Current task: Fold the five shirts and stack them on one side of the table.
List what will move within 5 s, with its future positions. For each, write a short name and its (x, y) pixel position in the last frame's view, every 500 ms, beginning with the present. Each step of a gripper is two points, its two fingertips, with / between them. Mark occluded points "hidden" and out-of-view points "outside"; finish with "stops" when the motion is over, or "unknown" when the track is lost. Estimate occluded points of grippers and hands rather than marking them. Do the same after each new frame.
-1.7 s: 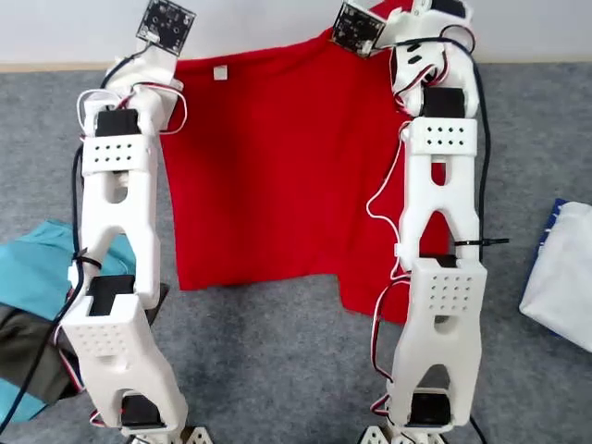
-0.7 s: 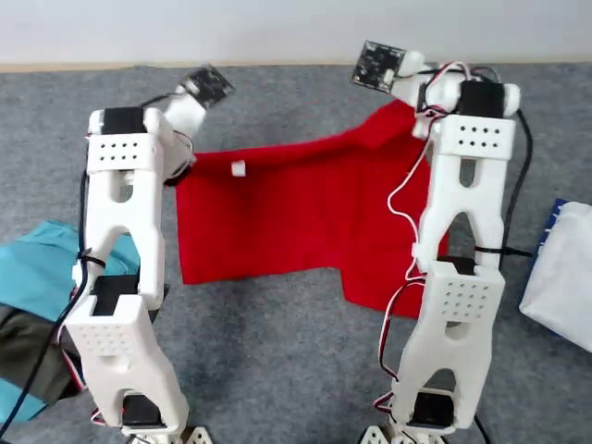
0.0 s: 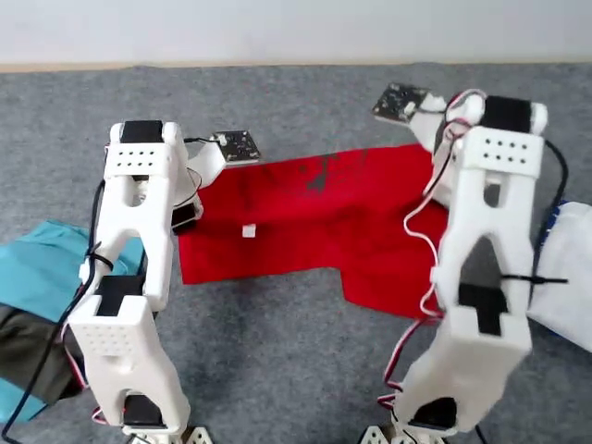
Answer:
red shirt: (324, 222) (323, 226) (322, 231) (323, 234) (323, 231) (323, 225) (322, 223) stops
left gripper: (179, 232)/(183, 233) (182, 234)/(186, 235) (185, 236)/(188, 237) (189, 212)/(169, 205) (190, 201)/(170, 194) (199, 203)/(180, 195) (204, 187)/(185, 180) (268, 194)/(250, 186) (351, 250)/(340, 235) (388, 293)/(380, 272) (404, 310)/(398, 294)
right gripper: (450, 213)/(453, 213) (436, 257)/(440, 257) (423, 300)/(427, 300) (429, 257)/(446, 252) (425, 208)/(442, 201) (415, 186)/(433, 179) (419, 168)/(438, 161) (524, 155)/(543, 154) outside outside outside

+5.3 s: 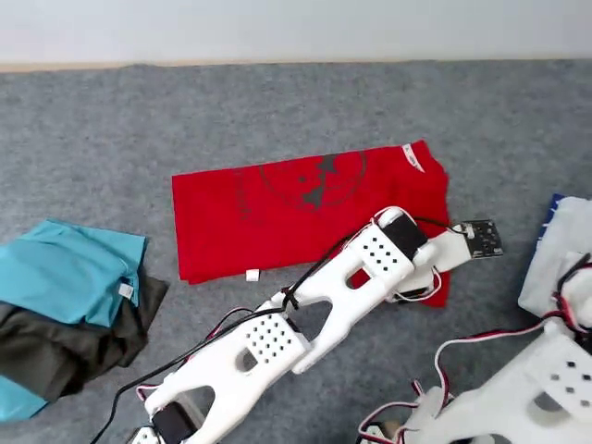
red shirt: (320, 219) (317, 216) (310, 212) (304, 210) stops
left gripper: (404, 302)/(401, 297) (405, 278)/(402, 275) (388, 247)/(385, 243) (363, 222)/(359, 218) (352, 211)/(346, 207) (352, 224)/(342, 215) (352, 237)/(339, 223) (357, 233)/(344, 220) (357, 235)/(344, 222) (373, 234)/(361, 222) (399, 226)/(389, 214)

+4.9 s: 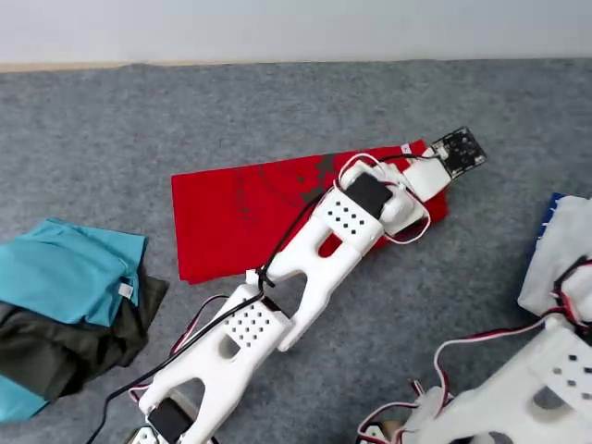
red shirt: (304, 210) (304, 210) (304, 210) (304, 210) (304, 210) (304, 210) (300, 206) (279, 203) (249, 205) (236, 205) (262, 204)
left gripper: (398, 225)/(388, 213) (403, 231)/(392, 217) (334, 199)/(319, 189) (270, 181)/(248, 174) (220, 218)/(183, 212) (210, 242)/(166, 235) (209, 240)/(188, 236) (181, 230)/(175, 228) (144, 220)/(139, 219) (145, 207)/(139, 206) (225, 205)/(220, 204)

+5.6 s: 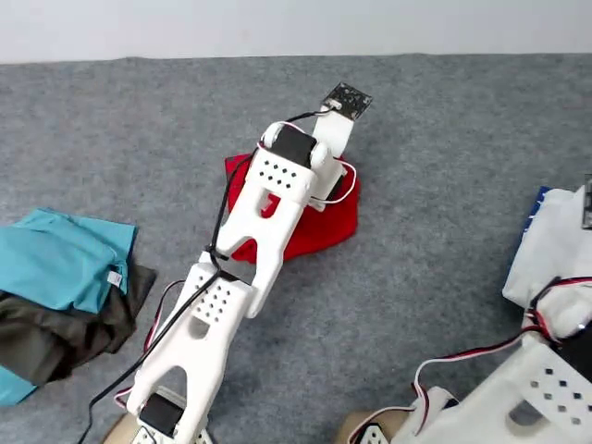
red shirt: (292, 203) (293, 204) (294, 205) (294, 205) (294, 205) (294, 205) (293, 205) (297, 202) (303, 199) (306, 195) (306, 194)
left gripper: (321, 203)/(316, 201) (302, 186)/(290, 182) (283, 168)/(264, 163) (223, 152)/(201, 149) (161, 163)/(139, 163) (135, 213)/(115, 214) (109, 263)/(92, 265) (105, 273)/(88, 275) stops
right gripper: outside outside outside outside (431, 246)/(446, 243) (381, 224)/(391, 221) (331, 202)/(337, 200) (335, 184)/(340, 182) (361, 177)/(366, 176) (377, 167)/(389, 163) (339, 176)/(353, 170)

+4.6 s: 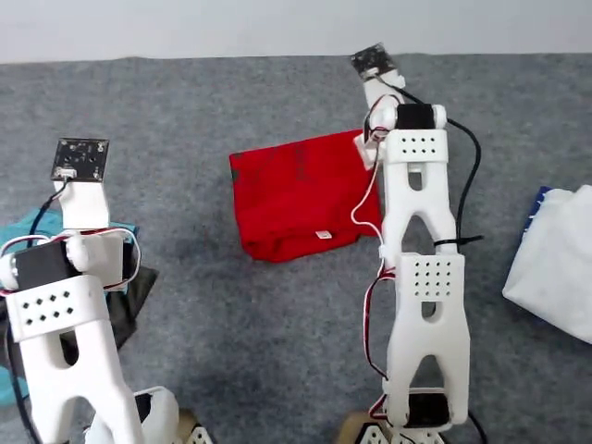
red shirt: (306, 194) (306, 194) (306, 194) (306, 194) (304, 196) (300, 200) (295, 205) (293, 206) (293, 206) (290, 208) (289, 209)
left gripper: (108, 276)/(92, 277) (108, 276)/(92, 277) (107, 276)/(90, 278) (100, 277)/(84, 279) (95, 277)/(79, 279) stops
right gripper: (379, 165)/(393, 160) (327, 185)/(341, 179) (270, 235)/(281, 225) (252, 250)/(262, 239) (261, 226)/(271, 217) (253, 236)/(264, 227) (246, 247)/(256, 237) (267, 217)/(278, 208) (276, 194)/(287, 185) (254, 196)/(264, 187) (278, 184)/(289, 176)

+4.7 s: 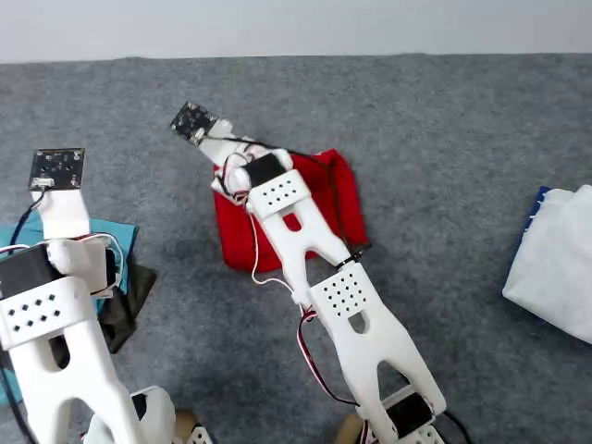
red shirt: (289, 209) (289, 209) (290, 208) (292, 207) (293, 206) (293, 206) (295, 206) (296, 207) (295, 210) (293, 214) (318, 216)
right gripper: (243, 199)/(253, 190) (302, 175)/(314, 167) (314, 175)/(328, 168) (327, 176)/(342, 169) (339, 177)/(356, 170) (337, 225)/(368, 217) (337, 218)/(365, 211) (335, 214)/(360, 207) (329, 222)/(346, 217) (323, 230)/(333, 227) (356, 225)/(364, 222)

